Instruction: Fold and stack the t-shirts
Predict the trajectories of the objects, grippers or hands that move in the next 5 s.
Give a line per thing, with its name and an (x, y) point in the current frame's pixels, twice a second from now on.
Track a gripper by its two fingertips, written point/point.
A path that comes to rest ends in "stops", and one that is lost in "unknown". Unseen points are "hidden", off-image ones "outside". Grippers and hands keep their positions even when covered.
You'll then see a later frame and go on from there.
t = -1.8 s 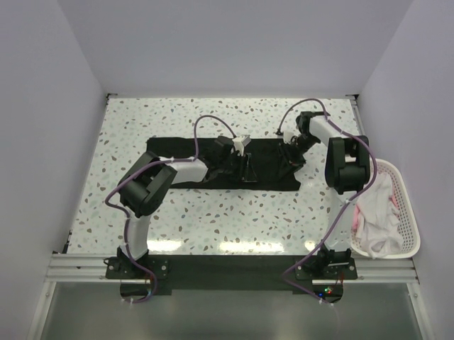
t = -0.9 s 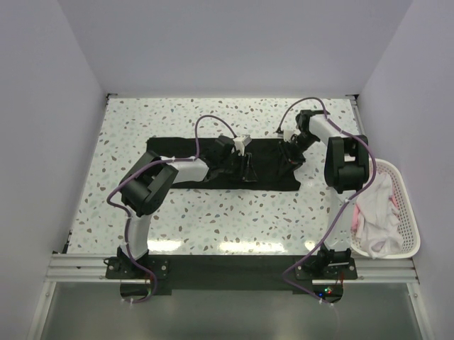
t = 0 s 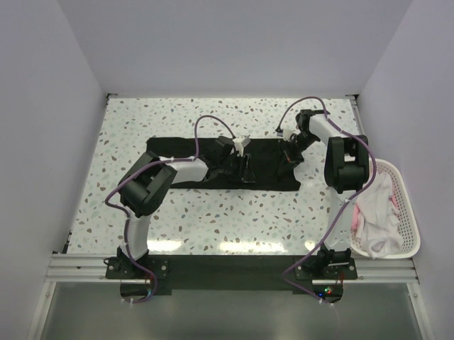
robot's left gripper: (248, 178)/(255, 180) (249, 180)/(255, 181) (253, 179)/(253, 179) (251, 164)/(251, 164) (244, 152)/(247, 153) (235, 143)/(239, 145) (264, 159)/(267, 165) (267, 165)/(271, 171) (262, 151)/(267, 157) (251, 133)/(257, 139) (255, 143)/(258, 151)
robot's right gripper: (279, 174)/(279, 174) (278, 173)/(278, 173) (277, 173)/(277, 173) (275, 163)/(275, 163) (272, 155)/(275, 156) (280, 156)/(281, 156) (283, 172)/(283, 172) stops

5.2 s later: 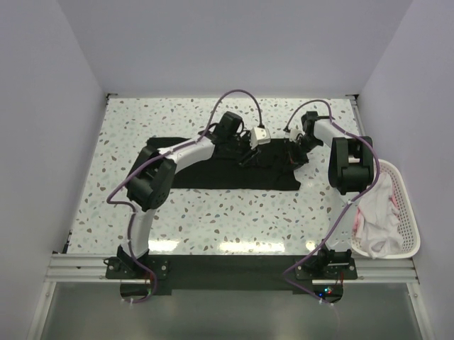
black t-shirt: (221, 164) (221, 164) (222, 164) (222, 164) (222, 163) (222, 160) (220, 162) (224, 163) (230, 186) (233, 197) (234, 194)
robot's left gripper: (256, 155)/(258, 163) (250, 154)/(253, 161) (247, 140)/(252, 147) (202, 122)/(210, 129) (165, 142)/(173, 149) (161, 164)/(167, 171) (177, 169)/(183, 178) (180, 166)/(185, 174) (214, 215)/(215, 226) (213, 167)/(220, 175) (215, 168)/(222, 172)
robot's right gripper: (285, 173)/(285, 173) (286, 173)/(286, 173) (287, 173)/(287, 173) (284, 163)/(285, 163) (273, 177)/(273, 176) (275, 151)/(275, 151) (272, 131)/(275, 128) (266, 147)/(283, 137) (274, 158)/(289, 151) (268, 159)/(272, 157) (259, 165)/(261, 164)

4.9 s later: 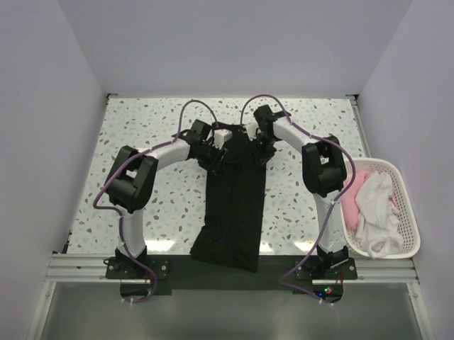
black t-shirt: (233, 197) (238, 168) (233, 157) (233, 157) (233, 157) (233, 157) (233, 158) (231, 165) (231, 154) (231, 146) (231, 144)
robot's left gripper: (216, 170)/(223, 174) (217, 143)/(224, 146) (211, 135)/(222, 140) (200, 141)/(205, 166) (203, 210)/(199, 226) (209, 207)/(206, 219) (212, 211)/(211, 213) (212, 224)/(212, 224) (216, 178)/(216, 178) (216, 147)/(216, 147) (211, 140)/(212, 147)
robot's right gripper: (259, 167)/(261, 166) (256, 138)/(258, 137) (250, 132)/(262, 122) (255, 135)/(268, 116) (260, 215)/(260, 202) (258, 220)/(257, 209) (255, 215)/(254, 213) (259, 221)/(259, 221) (256, 180)/(256, 179) (253, 148)/(253, 148) (252, 151)/(253, 142)

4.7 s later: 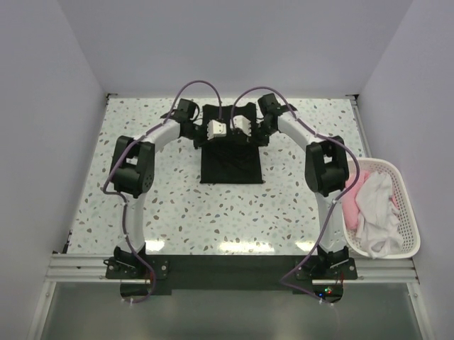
black t-shirt: (231, 144) (231, 144) (231, 144) (230, 144) (230, 148) (228, 163) (234, 181) (235, 184) (235, 178) (238, 177) (246, 173)
robot's left gripper: (214, 145)/(214, 145) (201, 138)/(203, 148) (208, 173)/(208, 186) (209, 175)/(209, 183) (208, 172)/(208, 172) (203, 194)/(203, 194) (208, 185)/(208, 185) (212, 154)/(212, 154) (213, 156)/(213, 157) (216, 151)/(217, 151) (214, 144)/(219, 154)
robot's right gripper: (251, 146)/(251, 146) (256, 147)/(257, 137) (254, 185)/(253, 178) (254, 183)/(254, 179) (254, 173)/(254, 173) (259, 195)/(259, 195) (265, 185)/(265, 185) (262, 159)/(262, 159) (261, 160)/(261, 160) (267, 158)/(267, 158) (272, 156)/(272, 156)

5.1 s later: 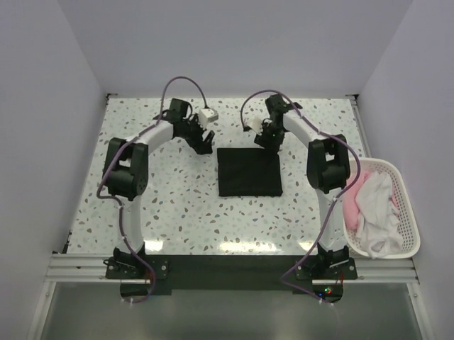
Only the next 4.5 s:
black t-shirt: (249, 172) (249, 172) (255, 167) (304, 144) (317, 141) (322, 139) (323, 139) (324, 139) (330, 139) (332, 140)
robot's left gripper: (203, 140)/(212, 151) (178, 127)/(196, 140) (175, 142)/(192, 154) (175, 143)/(193, 155) (174, 142)/(192, 154) (172, 142)/(190, 155) (168, 144)/(187, 157) (167, 145)/(186, 158) (167, 145)/(186, 158) (160, 138)/(179, 146)
robot's right gripper: (271, 152)/(274, 145) (255, 157)/(270, 142) (250, 173)/(265, 160) (299, 150)/(314, 137) (317, 148)/(331, 135) (304, 130)/(321, 117) (283, 137)/(287, 135) (289, 140)/(292, 138) (303, 138)/(306, 136) (274, 128)/(293, 117)

